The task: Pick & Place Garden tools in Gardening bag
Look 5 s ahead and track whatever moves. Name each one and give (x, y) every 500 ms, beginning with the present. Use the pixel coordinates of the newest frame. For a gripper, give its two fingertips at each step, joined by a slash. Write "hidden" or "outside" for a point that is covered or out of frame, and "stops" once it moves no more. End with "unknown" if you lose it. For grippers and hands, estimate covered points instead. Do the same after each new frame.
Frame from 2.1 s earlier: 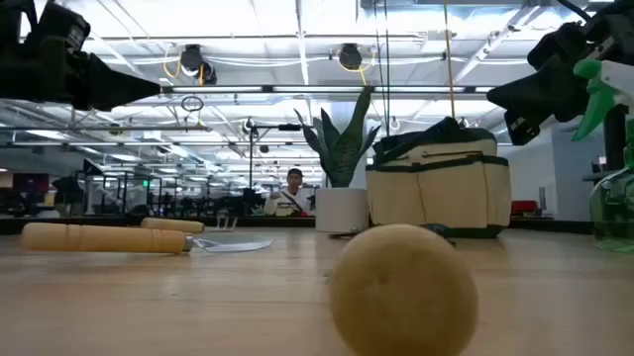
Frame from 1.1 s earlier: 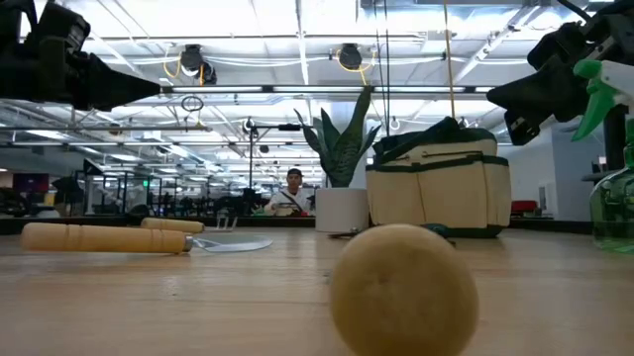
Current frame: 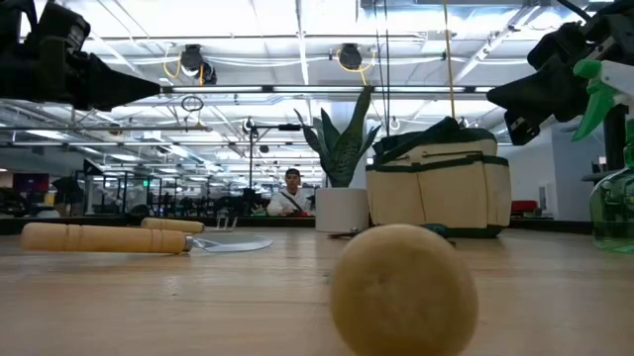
robot's left gripper: (160, 89)/(159, 88) (160, 89)/(159, 88) (160, 89)/(159, 88) (160, 89)/(159, 88) (160, 89)/(159, 88) (160, 89)/(159, 88) (160, 89)/(159, 88) (160, 87)/(160, 86) (160, 85)/(159, 83) (160, 71)/(158, 67) (167, 75)/(166, 62)
robot's right gripper: (491, 109)/(491, 109) (491, 109)/(491, 109) (491, 109)/(491, 109) (491, 109)/(491, 109) (491, 109)/(491, 109) (491, 109)/(491, 109) (491, 108)/(491, 108) (488, 107)/(488, 107) (471, 80)/(471, 81) (466, 68)/(464, 76) (462, 60)/(459, 69)

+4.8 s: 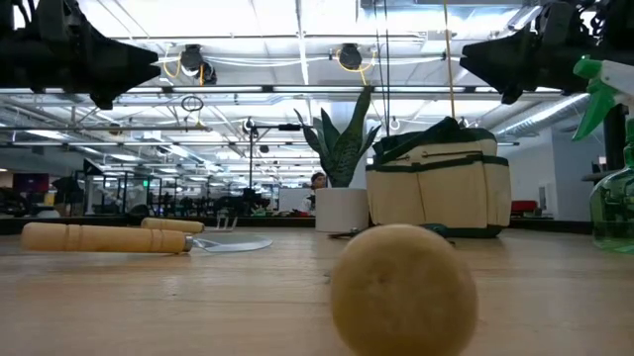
wooden-handled hand rake: (186, 225) (186, 225) (186, 225) (186, 225) (186, 225) (184, 225) (181, 225) (194, 221) (206, 216) (227, 198) (258, 158)
robot's left gripper: (161, 70)/(158, 57) (183, 102)/(186, 90) (199, 143)/(209, 139) (189, 196)/(200, 195) (182, 215)/(194, 215) (182, 216)/(195, 216) (180, 233)/(194, 235) (183, 235)/(189, 235) (195, 232)/(201, 232) (236, 205)/(241, 204) (270, 165)/(275, 162)
robot's right gripper: (463, 64)/(461, 73) (457, 53)/(455, 62) (451, 59)/(449, 68) stops

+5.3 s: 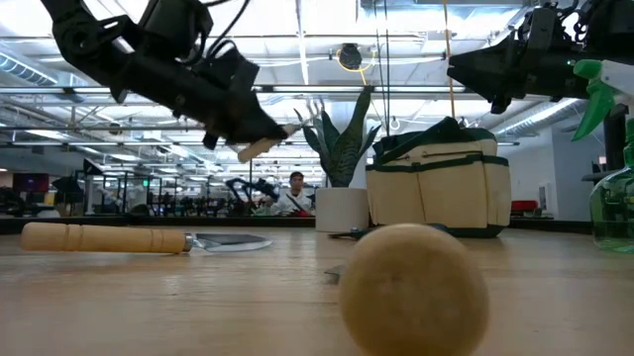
wooden-handled hand rake: (277, 134) (288, 102) (294, 80) (300, 66) (298, 69) (296, 69) (296, 67) (300, 57) (312, 59) (320, 65) (313, 66)
narrow wooden-handled trowel: (412, 292) (412, 292) (412, 292) (413, 292) (415, 292) (418, 292) (419, 292) (421, 292) (422, 292) (422, 292) (428, 292)
robot's left gripper: (285, 137)/(289, 133) (292, 111)/(296, 107) (300, 85)/(304, 80) (306, 69)/(310, 65) (298, 76)/(303, 72) (298, 74)/(303, 70) (298, 73)/(304, 69) (301, 66)/(306, 62) (315, 60)/(320, 56) (318, 70)/(324, 69) (313, 70)/(320, 69)
robot's right gripper: (450, 58)/(448, 68) (451, 53)/(450, 63) (447, 63)/(447, 73) (432, 49)/(432, 60) (390, 32)/(392, 43) (352, 41)/(356, 52) (335, 39)/(338, 49) (330, 29)/(333, 40) (330, 27)/(334, 38) (331, 36)/(337, 46) (332, 38)/(335, 44)

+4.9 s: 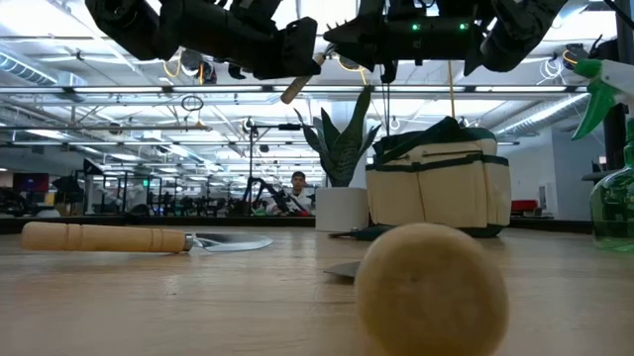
wooden-handled hand rake: (313, 66) (314, 67) (315, 69) (317, 74) (321, 87) (326, 89) (350, 86) (375, 85) (396, 107) (416, 129) (430, 152)
narrow wooden-handled trowel: (428, 292) (429, 292) (429, 292) (429, 292) (429, 292) (434, 292) (436, 292) (438, 292) stops
robot's left gripper: (313, 70)/(320, 69) (314, 69)/(321, 68) (316, 69)/(323, 68) (316, 75)/(323, 74) (311, 80)/(327, 78) (310, 84)/(327, 81) (310, 85)/(326, 82) (310, 85)/(326, 83) (309, 88)/(326, 87) (307, 93)/(323, 92) (307, 93)/(323, 92)
robot's right gripper: (332, 37)/(336, 45) (333, 39)/(333, 40) (333, 45)/(333, 45) (333, 48)/(333, 48) (333, 54)/(333, 54) (336, 53)/(336, 53) (357, 44)/(357, 44) (376, 51)/(376, 51) (390, 68)/(390, 68) (406, 98)/(406, 98) (419, 120)/(419, 121)

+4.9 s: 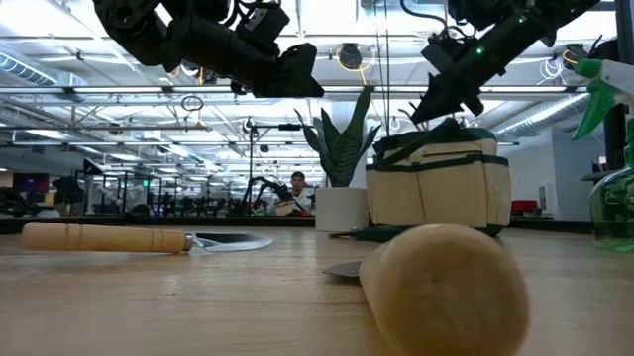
wooden-handled hand rake: (426, 148) (441, 163) hidden hidden hidden hidden hidden hidden hidden hidden hidden
robot's left gripper: (307, 93)/(323, 92) (307, 93)/(323, 92) (307, 93)/(323, 92) (307, 93)/(323, 92) (307, 93)/(323, 93) (307, 93)/(323, 93) (303, 115)/(319, 117) (314, 133)/(326, 130) (298, 173)/(304, 166) (239, 218)/(238, 205) (165, 242)/(160, 226)
robot's right gripper: (416, 117)/(416, 117) (431, 137)/(431, 137) (430, 164)/(430, 164) (424, 176)/(424, 176) (423, 176)/(425, 176) (416, 172)/(421, 173) (413, 159)/(420, 162) (411, 141)/(417, 147) (410, 137)/(415, 144) stops

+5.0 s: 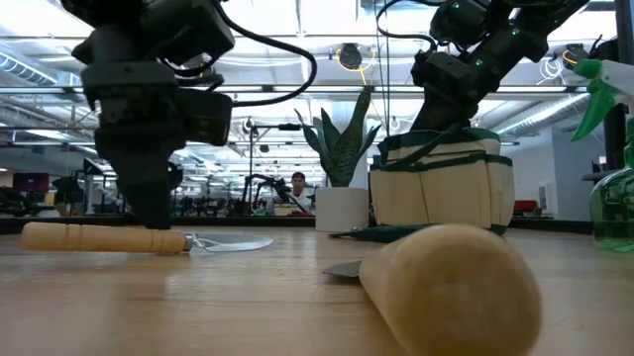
wide wooden-handled trowel: (145, 239) (145, 239) (146, 240) (148, 240) (152, 241) (160, 241) (214, 220) (262, 194) (311, 153) (329, 125) (336, 93)
robot's left gripper: (165, 242)/(160, 226) (145, 241)/(135, 223) (144, 240)/(133, 222) (143, 249)/(134, 238) (139, 266)/(125, 262) (142, 266)/(137, 266) (199, 228)/(197, 226) (252, 200)/(253, 199) (303, 163)/(306, 161) (323, 134)/(326, 132) (330, 102)/(335, 100)
robot's right gripper: (410, 135)/(414, 142) (410, 135)/(414, 142) (410, 135)/(414, 142) (410, 135)/(414, 142) (410, 135)/(413, 142) (410, 135)/(413, 142) (398, 123)/(402, 131) (395, 119)/(399, 127) (385, 100)/(387, 110) (379, 90)/(380, 100) (377, 86)/(378, 96)

